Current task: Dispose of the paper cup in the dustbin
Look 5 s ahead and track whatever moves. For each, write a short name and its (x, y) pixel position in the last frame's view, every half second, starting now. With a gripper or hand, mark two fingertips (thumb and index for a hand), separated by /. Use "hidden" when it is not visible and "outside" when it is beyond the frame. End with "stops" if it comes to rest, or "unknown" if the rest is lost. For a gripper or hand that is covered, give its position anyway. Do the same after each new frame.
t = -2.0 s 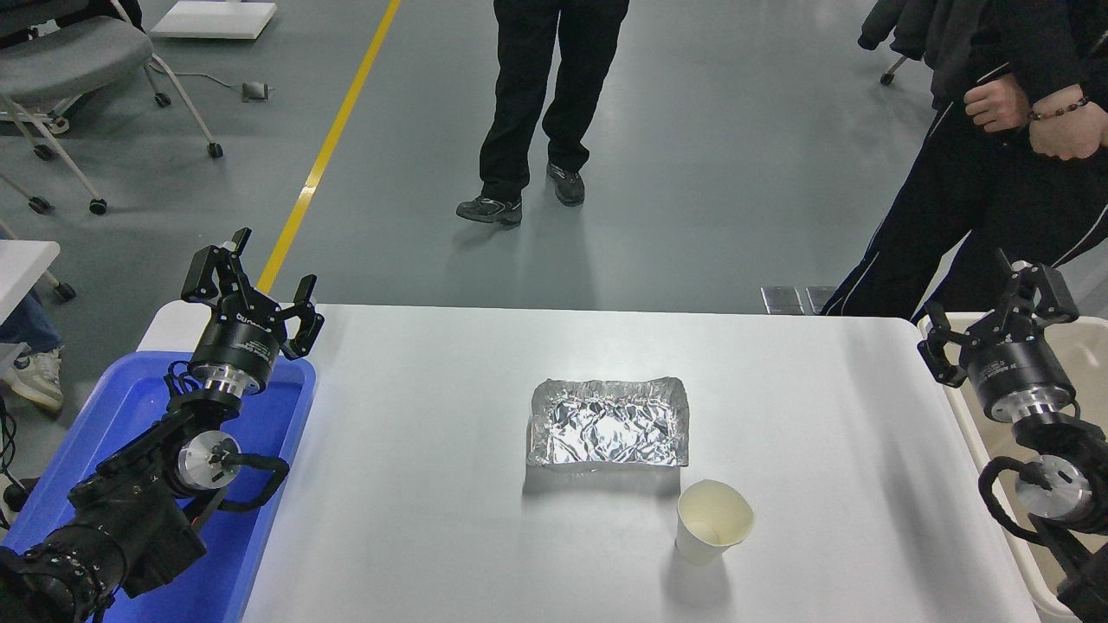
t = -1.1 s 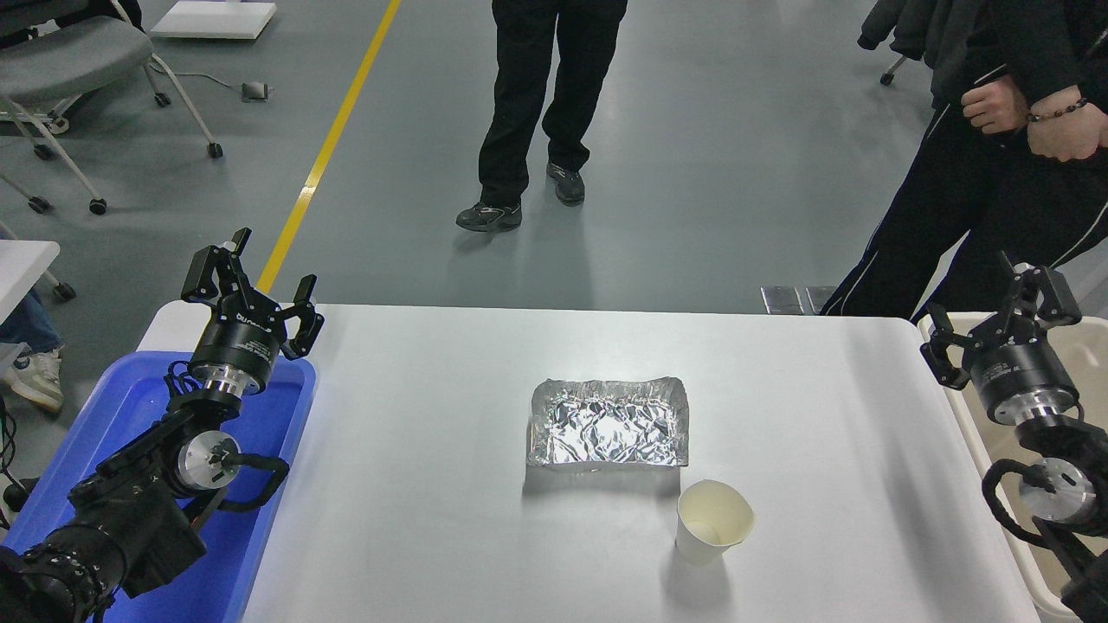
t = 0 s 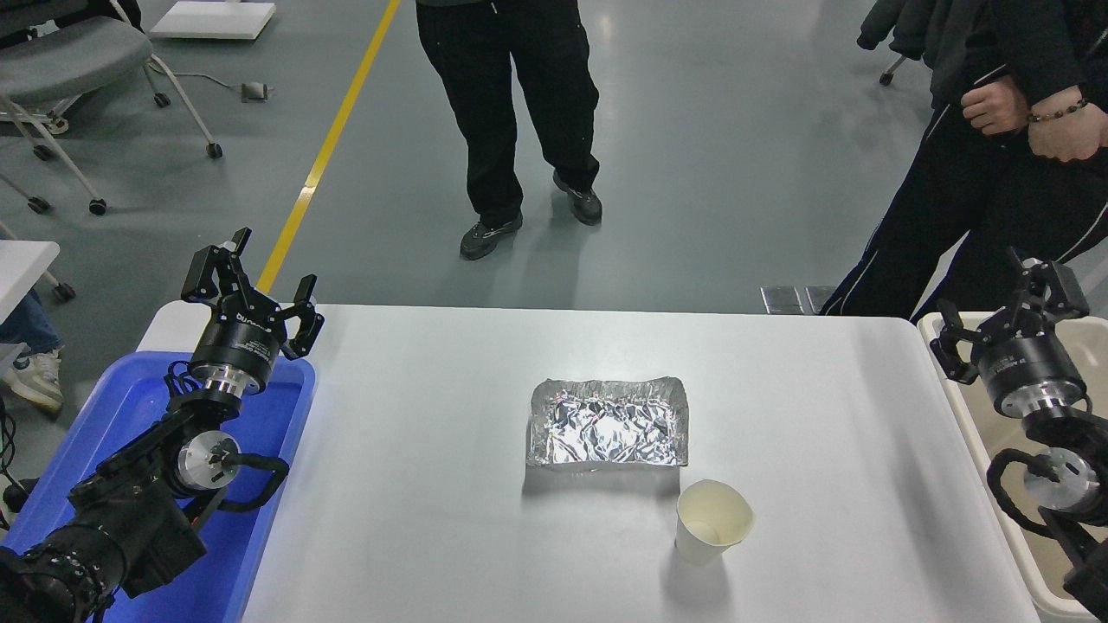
white paper cup: (712, 521) (712, 521) (712, 521) (712, 521) (712, 521) (712, 521) (712, 521) (712, 521) (712, 507) (713, 477) (701, 401)
robot's right gripper: (1015, 238)/(949, 287) (952, 168)/(921, 231) (818, 154)/(844, 204) (715, 315)/(769, 306) (712, 437)/(760, 404) (716, 500)/(763, 466) (701, 519)/(747, 489) (720, 513)/(720, 513) (722, 503)/(722, 503) (726, 476)/(726, 476) (702, 393)/(702, 393)

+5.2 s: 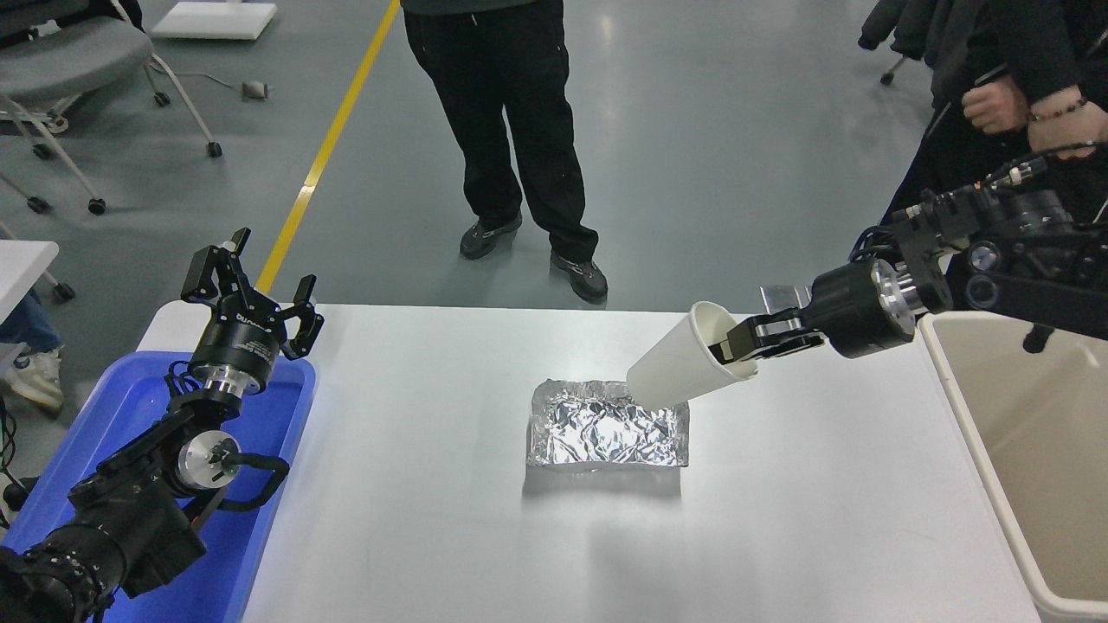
white paper cup: (692, 356) (706, 291) (859, 210) (980, 178) hidden hidden (1086, 426) hidden hidden hidden hidden
hand of person in grey top: outside outside outside outside outside outside outside outside (395, 9)/(407, 26) (450, 7)/(458, 24) (448, 8)/(456, 25)
robot's right gripper: (700, 350)/(700, 350) (717, 296)/(717, 296) (860, 210)/(860, 210) (1079, 213)/(1079, 213) outside outside outside (1079, 440)/(1100, 463) (1077, 399)/outside (1087, 281)/outside (1094, 79)/(1062, 159)

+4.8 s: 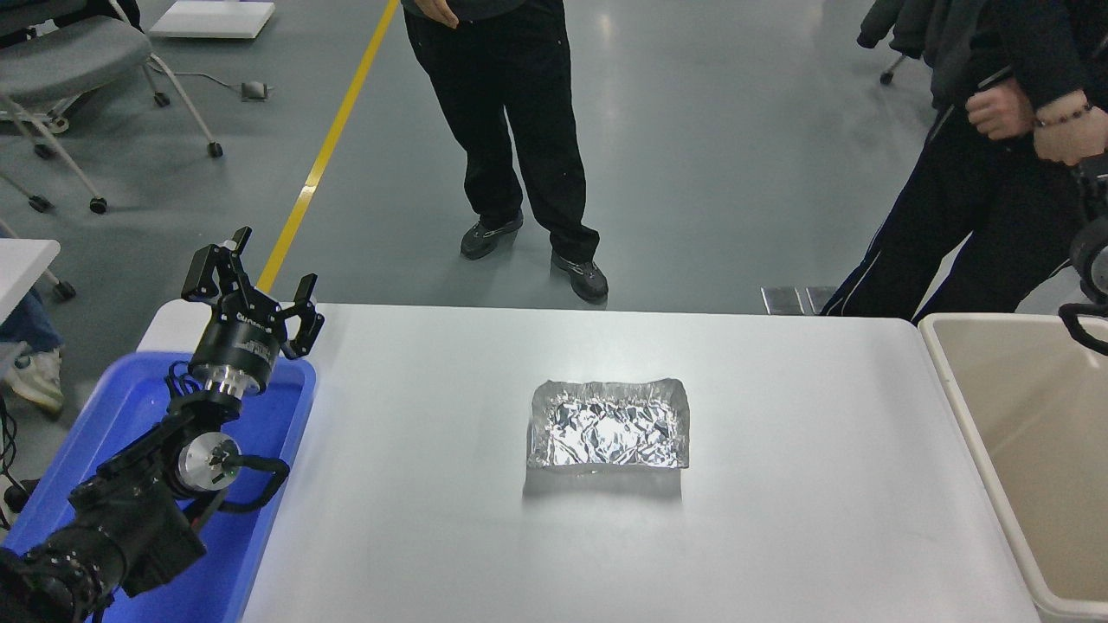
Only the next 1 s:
left hand of person in tracksuit: (1027, 116)/(1013, 133) (1025, 118)/(1013, 137) (1001, 126)/(989, 150)
right hand of person in tracksuit: (1037, 144)/(1049, 161) (1032, 133)/(1044, 154) (1042, 365)/(1027, 377)
hand of person in grey top: (448, 7)/(457, 24) (447, 9)/(455, 26) (472, 5)/(476, 18)
robot's right gripper: (1090, 163)/(1088, 235) (1091, 15)/(1035, 102) (1002, 84)/(942, 156)

